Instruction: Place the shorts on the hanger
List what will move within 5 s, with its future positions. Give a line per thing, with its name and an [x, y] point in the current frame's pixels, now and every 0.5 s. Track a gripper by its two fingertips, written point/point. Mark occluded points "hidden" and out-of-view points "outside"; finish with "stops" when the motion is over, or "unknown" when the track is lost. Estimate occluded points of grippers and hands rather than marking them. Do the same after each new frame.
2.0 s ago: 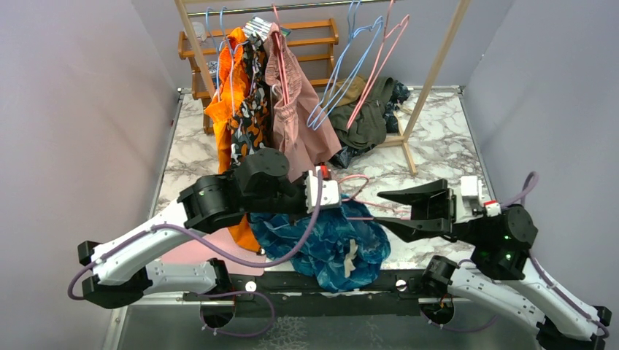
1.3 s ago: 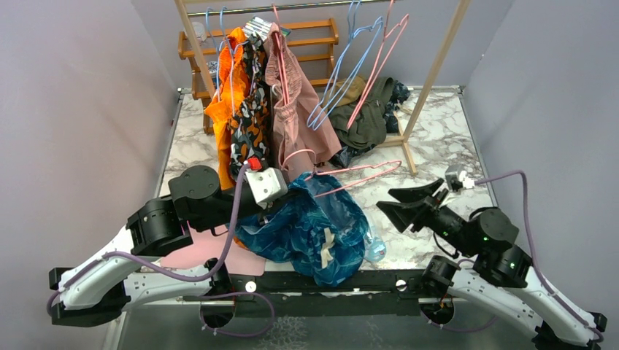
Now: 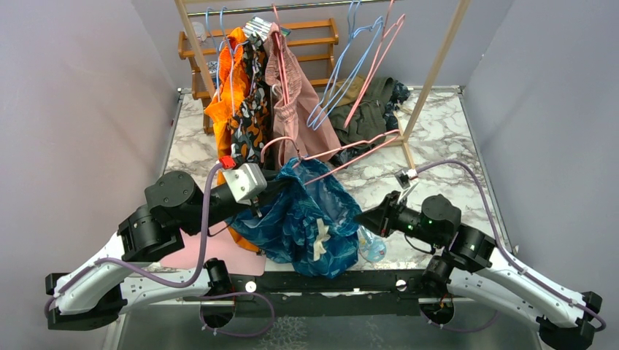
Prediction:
blue patterned shorts: [300, 220] [305, 224] [305, 229] [309, 230] [312, 229] [314, 225] [316, 223] [310, 224] [309, 223] [312, 227] [311, 219]
pink wire hanger: [315, 167] [317, 179] [317, 195] [316, 205] [318, 207] [324, 208] [325, 204] [311, 192] [312, 192] [323, 206] [307, 192]
robot's left gripper: [294, 174]/[294, 175] [296, 187]/[296, 188] [296, 202]/[297, 203] [296, 211]/[297, 212] [295, 214]/[295, 215] [301, 215]/[302, 216] [300, 208]/[301, 208] [286, 192]/[286, 193] [289, 192]/[289, 193] [304, 214]/[305, 215] [284, 189]/[284, 190]
robot's right gripper: [355, 216]/[356, 215] [371, 202]/[371, 202] [384, 195]/[384, 195] [393, 188]/[393, 188] [398, 185]/[398, 185] [391, 186]/[391, 186] [408, 180]/[408, 180] [386, 200]/[386, 200] [383, 195]/[383, 195] [388, 178]/[389, 178] [384, 180]/[384, 180]

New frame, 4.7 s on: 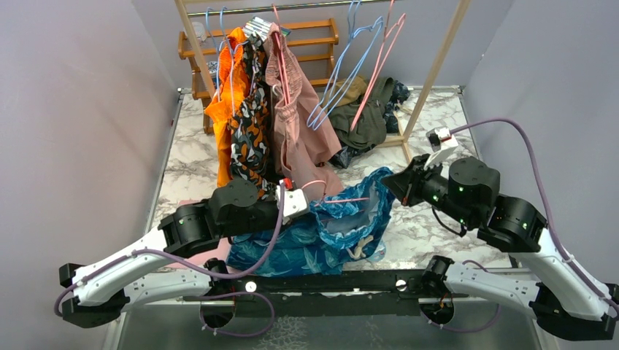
blue patterned shorts: [313, 228] [309, 215] [309, 224] [309, 228] [311, 230] [314, 231] [317, 231] [320, 234] [323, 237] stops
pink wire hanger: [327, 211] [297, 182] [318, 198] [325, 204] [330, 208] [327, 207] [320, 208] [323, 212] [326, 215] [329, 219] [332, 218]
robot's left gripper: [306, 214]/[307, 215] [276, 183]/[277, 183] [297, 203]/[298, 204] [305, 210]/[305, 211] [312, 212]/[312, 212] [313, 210]/[313, 211] [312, 213]/[312, 214] [316, 213]/[316, 214] [315, 215]/[315, 216] [320, 223]/[320, 224] [320, 223]/[320, 224]
robot's right gripper: [384, 178]/[384, 178] [384, 182]/[384, 182] [378, 181]/[378, 181] [366, 175]/[366, 175] [356, 183]/[356, 182] [349, 204]/[357, 194] [350, 197]/[361, 179] [325, 193]/[334, 181] [342, 192]/[349, 172] [322, 201]/[322, 183] [316, 199]/[316, 195]

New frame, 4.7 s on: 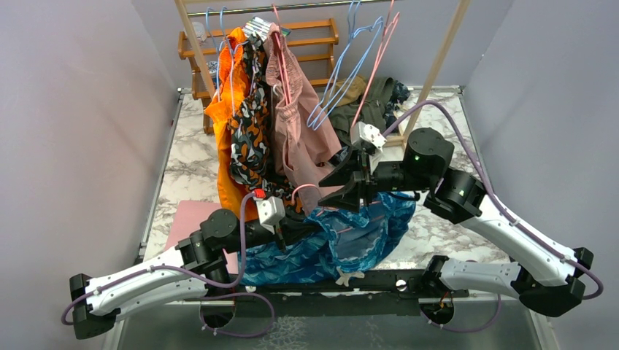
pink wire hanger: [330, 219] [333, 218] [335, 217] [340, 215] [343, 214] [345, 215] [346, 214] [346, 214] [348, 211] [352, 206] [354, 207]
robot's left gripper: [320, 224]/[320, 224] [318, 223]/[319, 225] [310, 220]/[312, 227] [305, 217]/[308, 225] [298, 217]/[299, 218] [293, 210]/[299, 223] [310, 218]/[314, 228] [308, 218]/[310, 223] [299, 216]/[301, 221] [288, 213]/[290, 218] [290, 208]/[295, 217]
robot's right gripper: [318, 202]/[318, 186] [317, 197]/[317, 197] [324, 193]/[324, 193] [328, 189]/[328, 189] [333, 188]/[333, 188] [338, 189]/[338, 189] [338, 190]/[338, 190] [340, 190]/[340, 190] [343, 188]/[343, 188] [353, 181]/[353, 181] [354, 184]/[354, 184]

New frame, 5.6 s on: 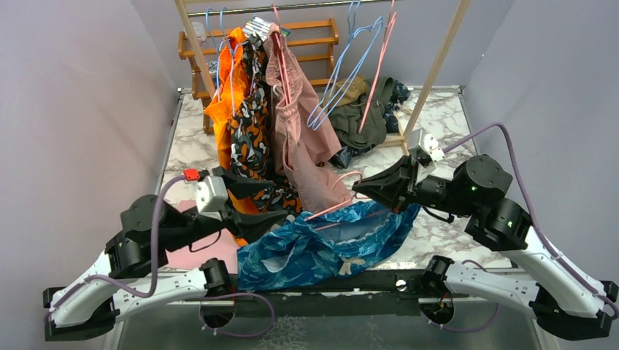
blue patterned shorts: [327, 245] [326, 245] [325, 245] [323, 241] [320, 233] [319, 229] [319, 227] [319, 230] [325, 230] [327, 242] [310, 241]
pink wire hanger: [356, 209] [352, 211] [346, 211] [335, 203] [324, 194] [322, 192] [327, 196] [328, 197] [326, 216] [321, 225] [295, 222]
robot's left gripper: [275, 184]/[287, 211] [330, 186]/[338, 213] [336, 189]/[342, 209] [339, 201]/[339, 202] [315, 188]/[315, 188] [312, 185]/[313, 185] [324, 191]/[325, 191] [327, 194]/[327, 194] [336, 211]/[336, 212] [331, 222]/[331, 223] [302, 218]/[302, 219]
robot's right gripper: [353, 185]/[353, 185] [347, 187]/[347, 187] [346, 188]/[346, 188] [343, 189]/[346, 181] [370, 183]/[381, 171] [365, 187]/[377, 180] [366, 168]/[366, 168] [351, 182]/[351, 182] [356, 169]/[357, 169] [347, 177]/[358, 169] [394, 184]/[408, 175]

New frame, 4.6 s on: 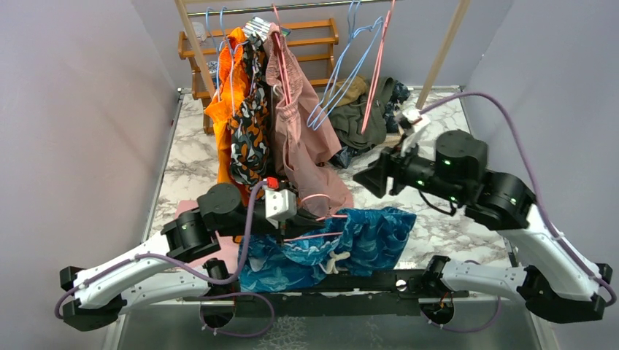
blue patterned shorts: [327, 246] [306, 240] [303, 237] [304, 236] [311, 235] [316, 242] [321, 245] [325, 247] [330, 244] [336, 239] [340, 235]
pink wire hanger: [319, 226] [288, 221] [286, 218] [287, 217] [296, 220] [310, 226] [324, 225] [338, 223] [353, 219] [369, 215] [383, 216]
robot's left gripper: [325, 223]/[325, 223] [298, 217]/[298, 217] [294, 213]/[294, 213] [297, 214]/[297, 214] [303, 218]/[303, 218] [316, 225]/[316, 225] [318, 224]/[318, 225] [334, 220]/[334, 220] [345, 220]/[345, 220] [345, 201]/[346, 225] [296, 178]/[301, 209]
robot's right gripper: [356, 175]/[369, 165] [395, 189]/[408, 180] [385, 199]/[396, 189] [384, 189]/[385, 189] [407, 181]/[407, 181] [409, 180]/[421, 174] [392, 193]/[402, 175] [353, 218]/[354, 196] [344, 216]/[344, 203] [352, 203]/[352, 202] [369, 200]/[369, 199]

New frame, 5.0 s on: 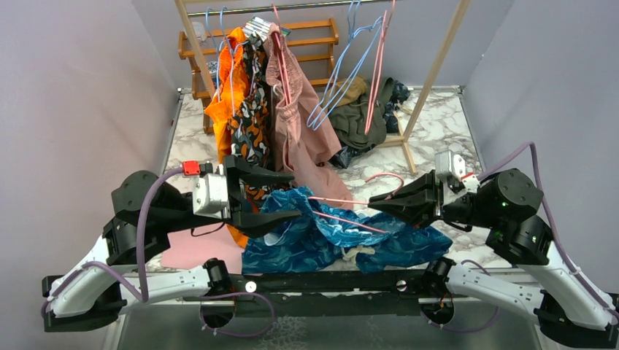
pink wire hanger: [383, 216] [386, 216] [387, 216] [387, 216] [386, 216] [385, 216] [381, 214] [367, 212] [355, 210] [337, 201] [319, 192]
robot's left gripper: [296, 178]/[302, 209] [297, 187]/[302, 202] [300, 185]/[306, 201] [307, 192]/[308, 196] [309, 195]/[309, 197] [315, 186]/[320, 208] [320, 173]/[327, 206] [347, 184]/[349, 212] [344, 205]/[344, 205] [323, 194]/[323, 195] [314, 191]/[314, 192]
robot's right gripper: [369, 200]/[369, 199] [372, 200]/[372, 200] [372, 201]/[372, 200] [371, 201]/[371, 200] [371, 201]/[371, 200] [368, 200]/[369, 200] [365, 197]/[365, 197] [357, 198]/[357, 197] [353, 200]/[353, 194] [379, 192]/[384, 170] [391, 185]/[398, 165]

